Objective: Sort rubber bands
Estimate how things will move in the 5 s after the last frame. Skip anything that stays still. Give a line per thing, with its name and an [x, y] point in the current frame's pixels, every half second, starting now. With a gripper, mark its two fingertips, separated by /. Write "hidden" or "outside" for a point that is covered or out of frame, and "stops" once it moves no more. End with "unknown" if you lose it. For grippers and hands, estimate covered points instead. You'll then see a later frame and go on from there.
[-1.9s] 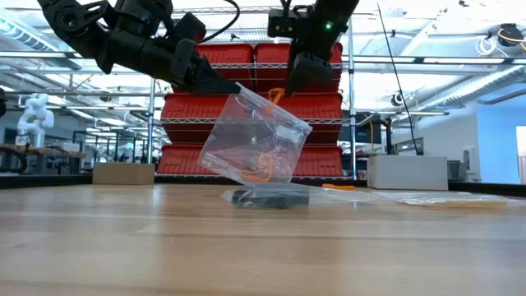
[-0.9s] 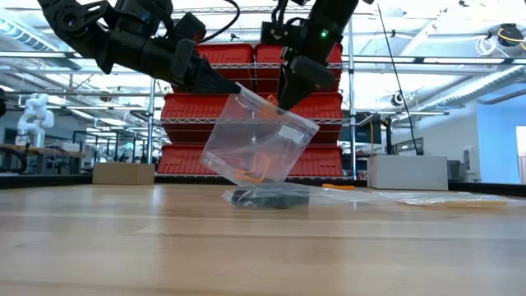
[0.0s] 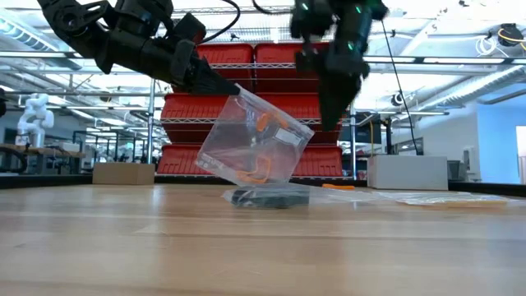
clear zip bag with white label: [253, 140] [253, 140] [253, 139] [254, 138] [265, 125] [272, 128] [285, 126] [293, 129] [287, 138] [276, 145] [275, 146]
orange rubber band: [270, 122] [270, 121] [271, 119] [272, 118] [275, 104] [279, 115] [283, 115] [286, 127] [283, 151] [273, 163] [271, 164]
orange rubber band: [256, 169] [256, 169] [257, 169] [257, 168] [272, 150] [286, 154] [302, 152] [311, 155] [305, 167] [295, 177] [293, 178]
robot's left gripper: [239, 92]/[239, 92] [238, 91]/[238, 91] [239, 89]/[239, 89] [239, 89]/[239, 89] [243, 78]/[243, 78] [245, 87]/[245, 87] [253, 92]/[253, 92] [257, 89]/[257, 89] [256, 95]/[256, 95] [255, 98]/[255, 98] [254, 102]/[254, 102]
robot's right gripper: [328, 130]/[325, 131] [329, 144]/[333, 150] [314, 137]/[317, 142] [291, 134]/[293, 137] [292, 101]/[292, 101] [296, 107]/[296, 107] [304, 96]/[304, 96] [305, 108]/[305, 108] [309, 84]/[310, 88] [323, 116]/[329, 118] [329, 181]/[338, 178]

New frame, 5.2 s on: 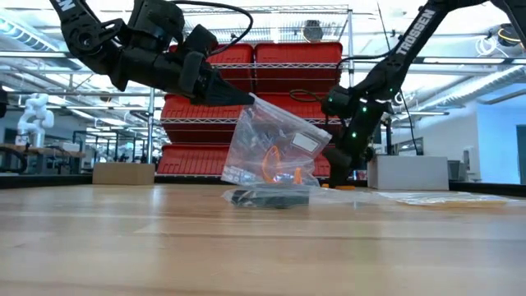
clear zip bag with white label: [275, 146] [275, 146] [275, 145] [275, 145] [275, 144] [275, 144] [275, 145] [274, 145] [274, 145] [272, 140] [269, 134]
orange rubber band: [271, 164] [271, 164] [272, 164] [272, 164] [273, 164] [272, 164] [271, 164] [270, 165] [269, 165] [267, 159] [264, 155]
orange rubber band: [339, 187] [330, 163] [314, 144] [298, 126] [288, 116] [289, 119] [289, 122] [288, 123] [285, 125] [282, 117] [280, 107]
orange rubber band: [293, 178] [293, 178] [293, 177] [293, 177] [293, 177] [293, 177] [292, 178] [291, 178] [290, 178] [283, 175] [277, 171]
robot's left gripper: [254, 102]/[254, 102] [254, 102]/[254, 102] [254, 101]/[254, 101] [254, 100]/[254, 100] [254, 100]/[254, 100] [254, 100]/[254, 100] [254, 100]/[254, 100] [254, 100]/[254, 100] [254, 101]/[254, 101] [252, 93]/[252, 93] [248, 84]/[248, 84]
robot's right gripper: [330, 193]/[338, 191] [325, 164]/[325, 164] [292, 82]/[292, 82] [282, 115]/[282, 115] [279, 112]/[280, 113] [281, 79]/[283, 85] [286, 108]/[288, 109] [272, 115]/[272, 115] [271, 87]/[271, 87] [315, 108]/[315, 109] [331, 123]/[331, 127]

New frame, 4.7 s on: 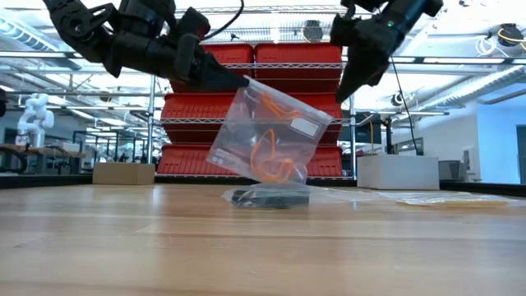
clear zip bag with white label: [270, 134] [268, 134] [264, 122] [253, 122] [239, 130] [224, 137] [183, 121] [187, 151] [255, 187] [255, 187] [259, 177]
orange rubber band: [264, 154] [264, 155] [268, 149] [259, 152] [242, 161] [225, 169] [173, 147] [168, 167] [232, 187] [232, 187] [235, 180]
orange rubber band: [280, 108] [280, 107] [277, 133] [265, 149] [246, 158] [228, 168] [176, 146] [171, 166] [235, 187] [235, 187] [238, 179]
orange rubber band: [277, 171] [277, 171] [279, 156] [269, 156] [249, 165] [230, 174] [175, 153] [173, 173] [233, 187] [233, 187] [237, 183]
robot's left gripper: [248, 84]/[248, 84] [248, 83]/[248, 83] [253, 72]/[253, 72] [242, 85]/[242, 85] [200, 96]/[200, 96] [220, 92]/[220, 92] [192, 74]/[192, 74] [212, 111]/[212, 112] [272, 119]/[273, 118] [272, 110]/[270, 102] [259, 120]/[257, 111]
robot's right gripper: [336, 100]/[336, 103] [323, 121]/[323, 124] [302, 86]/[302, 87] [304, 106]/[305, 107] [314, 107]/[316, 109] [315, 108]/[317, 110] [316, 109]/[318, 110] [316, 109]/[319, 111] [336, 120]/[338, 125] [303, 144]/[310, 150] [278, 181]/[288, 186]

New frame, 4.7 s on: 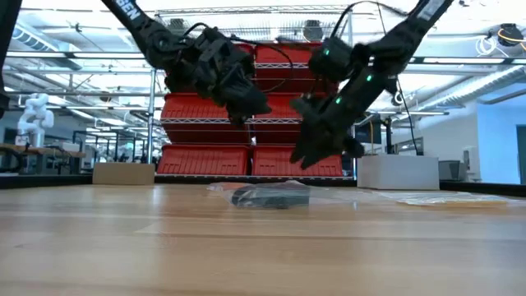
clear zip bag with white label: [255, 187] [261, 171] [268, 155] [281, 145] [284, 144] [291, 141] [297, 140] [301, 138] [309, 130] [305, 135] [310, 133]
orange rubber band: [232, 187] [237, 176] [243, 165] [255, 161] [257, 162] [268, 159] [275, 159] [281, 159] [288, 149] [285, 154] [291, 153]
orange rubber band: [235, 187] [239, 175] [243, 163] [253, 158] [254, 159] [264, 157] [270, 156] [274, 156] [281, 147] [277, 152] [283, 150]
orange rubber band: [233, 187] [240, 179] [246, 171] [258, 168] [260, 168] [270, 167] [276, 167] [281, 166] [287, 154] [283, 160] [288, 158]
robot's left gripper: [268, 109]/[265, 100] [251, 128]/[251, 121] [245, 131]/[244, 124] [267, 105]/[264, 98] [266, 108]/[263, 103] [265, 102]/[265, 102] [271, 102]/[271, 102] [277, 96]/[277, 96] [282, 85]/[282, 85] [283, 88]/[283, 88] [283, 90]/[283, 90]
robot's right gripper: [290, 162]/[300, 167] [275, 185]/[282, 189] [278, 142]/[278, 142] [292, 113]/[292, 113] [291, 111]/[291, 111] [295, 106]/[295, 106] [287, 71]/[289, 76] [283, 78]/[286, 83] [280, 72]/[282, 77] [280, 83]/[281, 84] [279, 86]/[279, 86]

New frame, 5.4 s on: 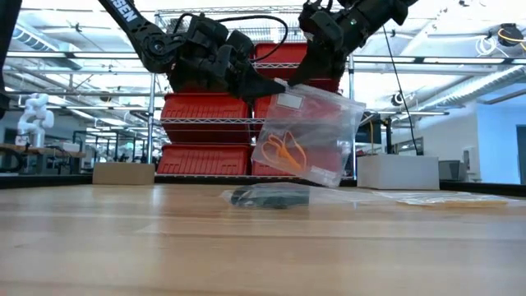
clear zip bag with white label: [309, 132] [299, 132] [297, 132] [298, 133] [284, 143] [242, 169] [245, 182] [246, 187] [232, 187] [194, 188] [148, 190]
orange rubber band: [288, 151] [278, 146] [277, 147] [278, 152] [263, 161] [229, 179] [227, 184] [227, 187] [216, 188] [181, 190] [135, 192]
orange rubber band: [280, 148] [270, 143] [269, 145] [270, 148] [258, 158] [225, 177] [224, 184] [224, 187] [213, 188] [178, 190] [132, 192]
orange rubber band: [286, 155] [275, 150] [274, 151] [275, 155] [265, 165] [232, 181] [230, 186] [229, 187] [218, 188] [183, 191] [138, 193]
robot's left gripper: [283, 87]/[283, 87] [280, 85]/[280, 85] [278, 86]/[278, 86] [277, 88]/[277, 88] [270, 104]/[270, 104] [222, 149]/[222, 149] [208, 151]/[210, 155] [221, 175]/[221, 175] [203, 188]/[203, 188] [168, 189]/[168, 189] [109, 181]/[109, 181]
robot's right gripper: [289, 87]/[289, 87] [314, 101]/[314, 101] [334, 107]/[334, 107] [349, 110]/[349, 110] [346, 109]/[347, 110] [346, 108]/[347, 109] [343, 107]/[343, 107] [344, 108]/[344, 108] [354, 112]/[354, 112] [360, 114]/[360, 114] [361, 114]/[361, 114]

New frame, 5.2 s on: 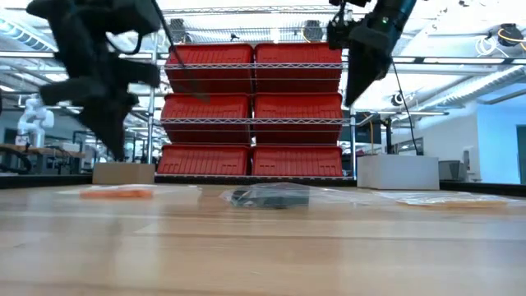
clear zip bag with white label: [130, 191] [130, 191] [136, 191] [140, 192] stops
clear bag of dark rubber bands: [288, 196] [288, 196] [295, 195] [299, 194] [302, 194] [302, 194] [296, 193] [280, 193] stops
clear bag of yellow rubber bands: [444, 199] [444, 199] [444, 199] [444, 199] [444, 199] [444, 199] [444, 199] [444, 199] [444, 199] [439, 199] [432, 198]
robot's left gripper: [119, 157]/[119, 157] [161, 175]/[161, 175] [170, 194]/[170, 194] [173, 193]/[173, 193] [180, 184]/[180, 184] [241, 169]/[241, 169] [244, 176]/[244, 176] [244, 162]/[244, 162] [238, 166]/[238, 166] stops
robot's right gripper: [347, 108]/[347, 108] [317, 154]/[317, 154] [311, 197]/[311, 197] [310, 194]/[310, 194] [300, 175]/[300, 175] [355, 177]/[355, 177] [358, 202]/[358, 202] [335, 178]/[335, 178] [385, 192]/[385, 192] [372, 195]/[372, 195] [363, 190]/[363, 190]

